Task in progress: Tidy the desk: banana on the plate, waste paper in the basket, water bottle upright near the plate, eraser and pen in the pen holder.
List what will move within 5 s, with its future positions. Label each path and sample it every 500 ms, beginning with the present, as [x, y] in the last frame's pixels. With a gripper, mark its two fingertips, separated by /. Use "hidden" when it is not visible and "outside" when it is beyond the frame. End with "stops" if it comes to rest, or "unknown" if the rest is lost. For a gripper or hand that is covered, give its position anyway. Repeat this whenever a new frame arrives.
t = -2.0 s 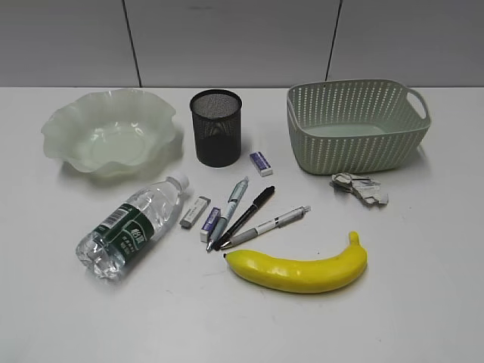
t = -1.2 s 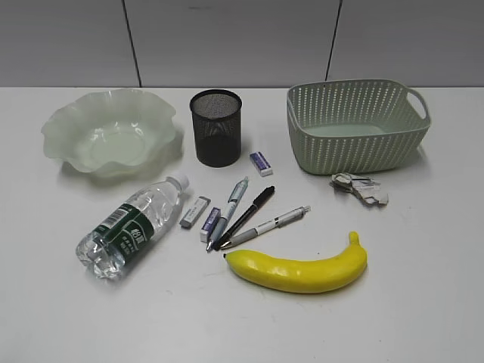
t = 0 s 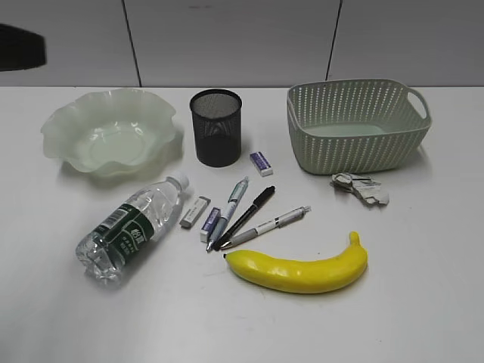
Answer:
yellow banana: [299, 271] [299, 271] [299, 271] [319, 248] [313, 188] [211, 51] [98, 87] [108, 125] [116, 141] stops
robot's left gripper: [19, 56]/[30, 54] [227, 159]/[232, 179] [305, 238]/[313, 278] [305, 263]/[312, 299] [358, 211]/[368, 235] [210, 28]/[226, 44] [109, 92]/[125, 98] [106, 97]/[133, 106] [4, 3]/[37, 8] outside outside

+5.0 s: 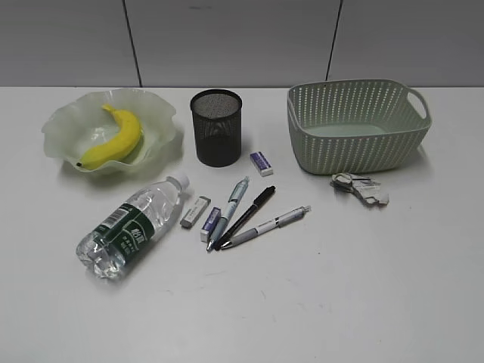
crumpled waste paper: [360, 188] [360, 188] [360, 188] [360, 188] [359, 188] [355, 180] [344, 155] [333, 130] [322, 133] stops
robot's right gripper: outside outside [424, 185]/[450, 157] [375, 212]/[398, 193] [353, 194]/[374, 179] [360, 187]/[361, 186] [376, 126]/[377, 125] [356, 100]/[368, 93] [338, 79]/[374, 61] outside outside

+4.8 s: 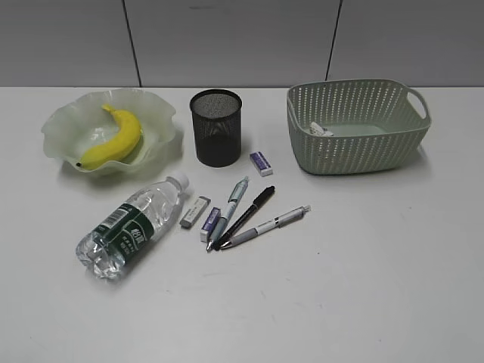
water bottle with green label: [132, 228] [132, 228] [132, 228] [132, 228] [132, 228] [121, 223] [104, 215] [88, 206] [85, 188] [81, 184] [75, 191]
robot's left gripper: outside outside [12, 201]/[41, 201] [137, 184]/[166, 192] [136, 189]/[164, 203] [142, 208]/[172, 224] [142, 196]/[171, 208] [91, 183]/[126, 195] [64, 164]/[102, 173] [75, 160]/[112, 166] [66, 172]/[104, 176]

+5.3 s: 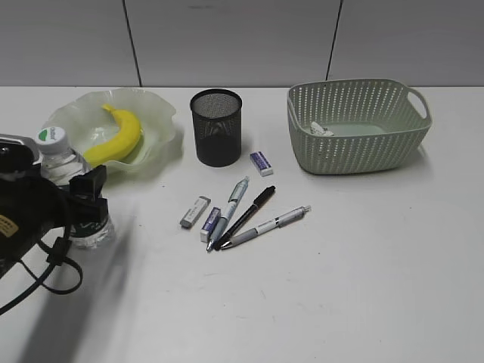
robot's left gripper: [63, 170]/[104, 174] [47, 138]/[90, 140] outside/[46, 109] outside outside stops
robot's right gripper: outside outside outside outside outside outside [406, 166]/[446, 150] [289, 182]/[329, 196] [264, 201]/[293, 222] [265, 214]/[290, 233] [270, 213]/[290, 228]

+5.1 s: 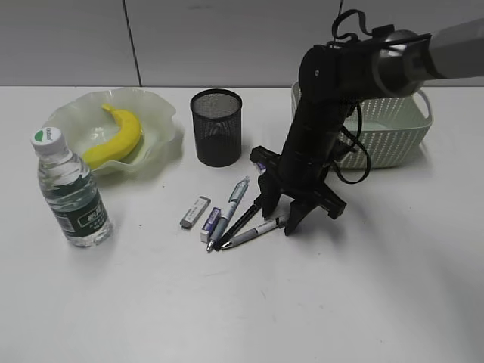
white and grey pen: [266, 228] [276, 227] [249, 162] [221, 97] [210, 80] [216, 113] [215, 130] stops
robot's left gripper: outside outside outside outside outside outside outside outside outside outside [28, 103]/[54, 106]
robot's right gripper: [269, 215]/[289, 231] [281, 217]/[288, 222] [249, 136]/[258, 138] [211, 38]/[220, 36] [206, 74]/[213, 71] [205, 76]/[234, 67] [277, 33]/[308, 20] [453, 65]/[482, 51] outside stops

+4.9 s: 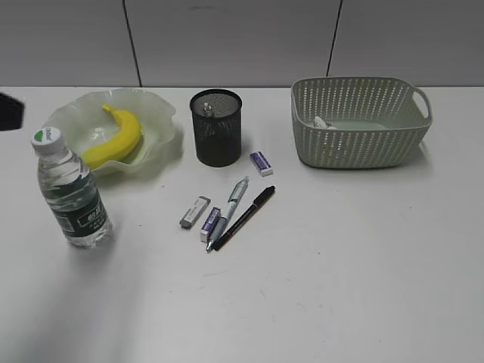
light blue pen: [228, 213] [228, 213] [228, 213] [228, 213] [228, 216] [230, 206] [240, 146] [249, 87] [244, 62] [229, 58] [221, 56]
black marker pen: [245, 217] [245, 217] [245, 217] [245, 217] [245, 217] [247, 219] [255, 222] [264, 226] stops
blue and white eraser: [210, 225] [210, 225] [210, 225] [210, 225] [203, 222] [197, 220] stops
robot's left gripper: outside [178, 122]/[201, 129] [221, 152]/[243, 160] [224, 182]/[245, 189] [229, 192]/[248, 198] [242, 201]/[250, 202] [256, 183]/[264, 183] [258, 68]/[267, 67] [247, 6]/[256, 6] outside [223, 42]/[230, 42]

